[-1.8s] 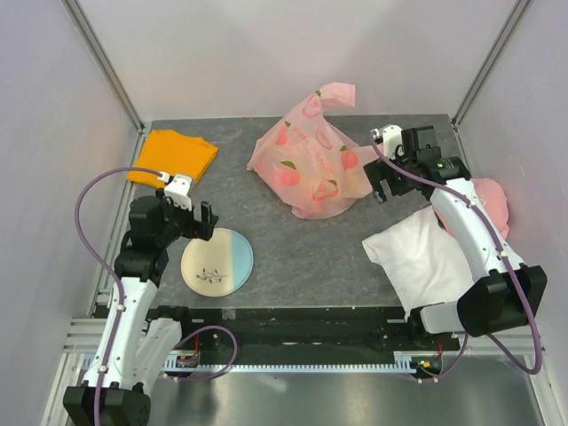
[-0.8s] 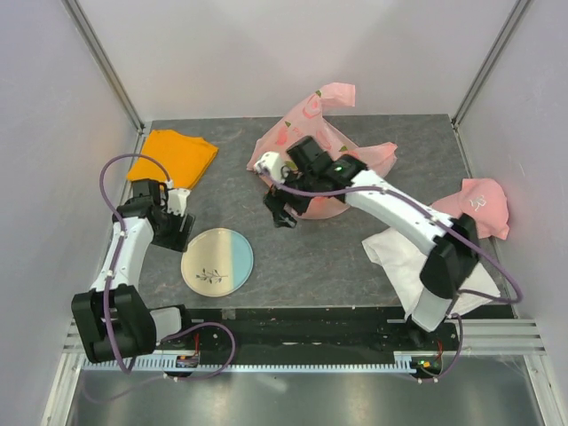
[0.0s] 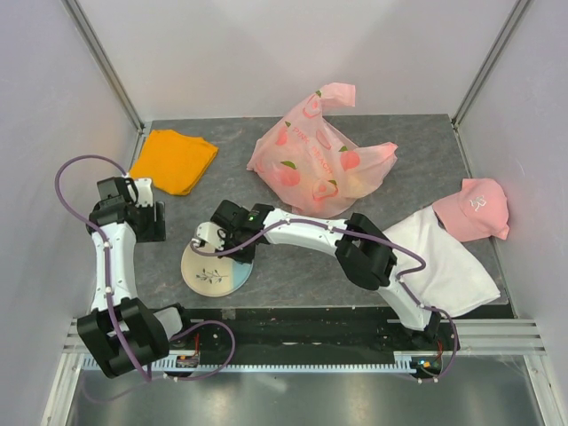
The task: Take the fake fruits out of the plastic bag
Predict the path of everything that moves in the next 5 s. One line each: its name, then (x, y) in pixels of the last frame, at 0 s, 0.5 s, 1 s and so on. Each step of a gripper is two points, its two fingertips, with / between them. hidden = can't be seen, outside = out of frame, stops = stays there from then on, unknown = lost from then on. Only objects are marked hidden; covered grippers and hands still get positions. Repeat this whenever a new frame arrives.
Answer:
cream and blue plate: (217, 262) (237, 263) (282, 257) (296, 256) stops
pink plastic bag: (318, 160) (318, 160) (318, 160) (318, 160) (305, 167) (285, 176) (274, 183) (277, 186) (280, 185) (268, 161) (252, 152)
robot's left gripper: (140, 238)/(163, 237) (137, 223)/(160, 222) (166, 208)/(189, 213) (209, 142)/(234, 158) (214, 137)/(238, 147) (173, 129)/(201, 132) (240, 177)/(260, 193) (260, 163)/(277, 189) (268, 166)/(270, 169) (228, 89)/(228, 89) (218, 140)/(218, 140)
robot's right gripper: (241, 262)/(241, 262) (269, 255)/(269, 255) (319, 248)/(319, 248) (326, 108)/(358, 94) (299, 143)/(303, 140) (225, 228)/(231, 204) (290, 201)/(306, 174) (309, 167)/(333, 154) (312, 170)/(330, 165) (303, 113)/(303, 113) (325, 135)/(325, 135)

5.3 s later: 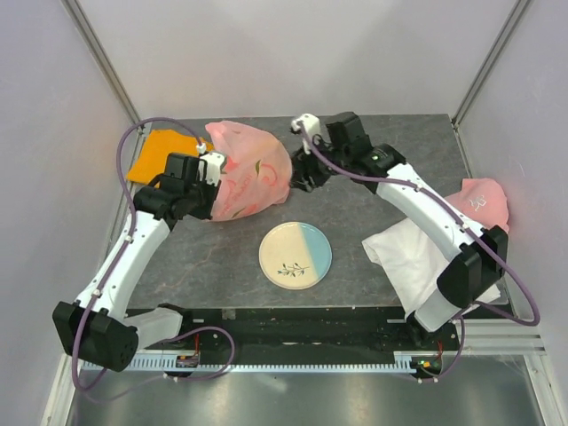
pink plastic bag: (245, 171) (232, 184) (231, 185) (230, 186) (228, 186) (239, 162) (243, 148) (249, 90) (265, 158) (269, 179) (269, 179)
yellow banana bunch: hidden hidden hidden hidden hidden hidden hidden hidden (273, 142) (278, 160) (277, 159)
yellow banana bunch: hidden hidden hidden hidden hidden hidden hidden hidden (256, 153) (259, 173) (257, 171)
robot's left gripper: (212, 207)/(212, 207) (189, 219)/(189, 219) (197, 213)/(197, 213) (196, 211)/(196, 211) (190, 187)/(190, 187) (188, 142)/(188, 142) (201, 96)/(201, 96) (203, 43)/(203, 43) (229, 191)/(229, 191) (217, 210)/(217, 210) (220, 202)/(220, 202)
robot's right gripper: (290, 183)/(299, 173) (222, 161)/(236, 149) (190, 163)/(214, 149) (204, 165)/(222, 156) (222, 153)/(222, 153) (273, 93)/(273, 93) (284, 84)/(284, 84) (301, 40)/(301, 40) (314, 178)/(314, 178) (314, 168)/(330, 156) (277, 174)/(285, 167)

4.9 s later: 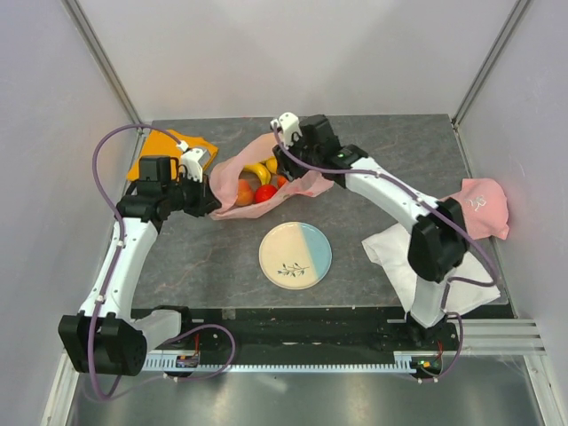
pink plastic bag: (269, 179) (268, 180) (265, 179) (269, 176) (272, 172) (270, 169) (266, 166) (267, 165) (267, 165) stops
yellow banana bunch: (278, 160) (275, 157) (275, 158) (275, 153) (274, 149) (281, 191) (285, 242) (283, 227) (282, 230) stops
robot's left gripper: (220, 204)/(220, 204) (225, 206)/(225, 206) (227, 209)/(227, 209) (228, 208)/(228, 208) (233, 191)/(233, 191) (228, 177)/(228, 177) (227, 171)/(227, 171) (226, 172)/(226, 172) (225, 172)/(225, 172) (226, 178)/(226, 178) (224, 180)/(224, 180)
robot's right gripper: (278, 171)/(286, 164) (280, 159)/(297, 152) (283, 160)/(297, 156) (297, 158)/(299, 157) (300, 151)/(303, 150) (315, 186)/(317, 185) (309, 237)/(310, 235) (309, 222)/(312, 220) (308, 229)/(311, 228) (299, 242)/(312, 233) (286, 224)/(308, 202)

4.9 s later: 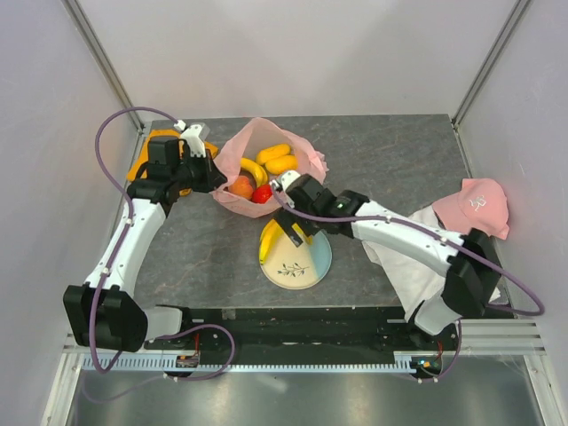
pink plastic bag: (268, 169) (266, 176) (263, 183) (265, 185) (288, 187) (285, 186) (286, 185) (287, 182) (289, 173) stops
yellow banana bunch: (252, 170) (253, 170) (255, 174) (259, 177) (285, 181) (284, 176) (285, 174) (284, 164) (285, 166) (298, 215) (293, 266)
yellow mango: (282, 164) hidden hidden hidden (311, 179) (309, 176) hidden (308, 174) (311, 173) stops
yellow mango: (273, 154) hidden hidden hidden hidden hidden hidden hidden (299, 161) stops
orange-pink peach: (240, 187) (242, 189) (243, 190) (247, 191) (270, 192) (268, 189) (267, 189) (267, 186) stops
red apple: (262, 194) (261, 195) (264, 197) (264, 198) (287, 201) (289, 201) (289, 200) (289, 199) (289, 195) stops
small orange fruit: (285, 181) hidden (284, 179) hidden (318, 199) (311, 191) stops
robot's left gripper: (226, 178)/(226, 178) (220, 196)/(220, 196) (218, 212)/(218, 212) (224, 216)/(224, 216) (237, 212)/(237, 212) (239, 202)/(239, 202) (240, 196)/(240, 196) (242, 186)/(242, 186) (242, 164)/(242, 164) stops
robot's right gripper: (293, 235)/(315, 215) (265, 194)/(278, 180) (259, 173)/(272, 161) (272, 179)/(282, 171) (333, 208)/(346, 200) (288, 180)/(302, 172) (285, 183)/(292, 179) (289, 171)/(293, 168) (309, 174)/(314, 170) (324, 226)/(325, 219) (313, 262)/(313, 257)

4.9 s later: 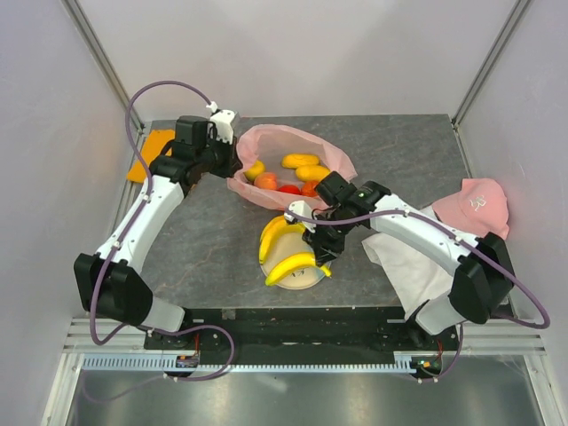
yellow banana bunch: (281, 233) (281, 233) (281, 233) (279, 231) (277, 229) (274, 229) (270, 229) (276, 230) (281, 233) stops
yellow banana bunch: (296, 265) (283, 270) (278, 261) (278, 256) (278, 251) (278, 252) (281, 252) (285, 254) (287, 256) (285, 258) (283, 259)
robot's left gripper: (242, 165)/(242, 165) (241, 170)/(241, 170) (242, 170)/(242, 170) (243, 171)/(243, 171) (245, 172)/(245, 172) (244, 170)/(244, 170) (243, 171)/(243, 171) (246, 177)/(246, 177) stops
robot's right gripper: (317, 263)/(317, 258) (303, 264)/(303, 259) (298, 255)/(296, 250) (298, 248)/(296, 241) (293, 235)/(292, 232) (294, 248)/(294, 248) (291, 233)/(291, 233) (294, 237)/(294, 237) (289, 227)/(289, 227) (304, 258)/(304, 258) (293, 271)/(293, 271)

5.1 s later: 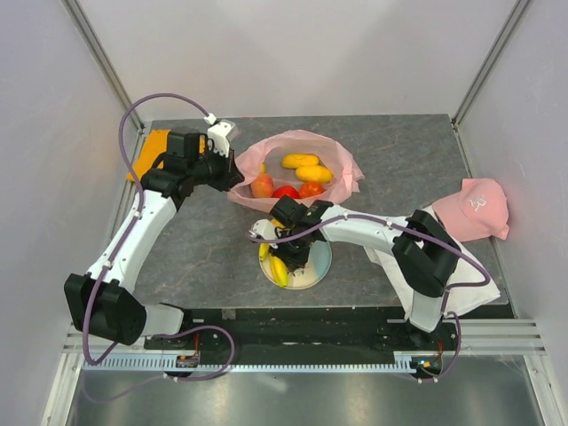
pink plastic bag: (296, 173) (296, 173) (295, 174) (291, 183) (290, 188) (289, 187) (288, 183) (293, 179) stops
yellow mango: (313, 174) (313, 174) (313, 174) (313, 174) (313, 175) (313, 173) (314, 171) (312, 161) (312, 171) (324, 233) (329, 237)
robot's left gripper: (243, 177)/(243, 177) (242, 178)/(242, 178) (243, 180)/(243, 180) (242, 207)/(242, 207) (245, 205)/(245, 205) (247, 193)/(247, 193) (248, 190)/(248, 190) (251, 187)/(251, 187) (253, 179)/(253, 179) stops
robot's right gripper: (290, 271)/(290, 271) (286, 269)/(286, 269) (310, 229)/(312, 221) (304, 193)/(305, 191) (311, 181)/(313, 177) (306, 179)/(314, 164) (310, 176)/(317, 162) (310, 169)/(315, 161) (303, 158)/(308, 149) (324, 244)/(325, 232) (337, 241)/(346, 236)

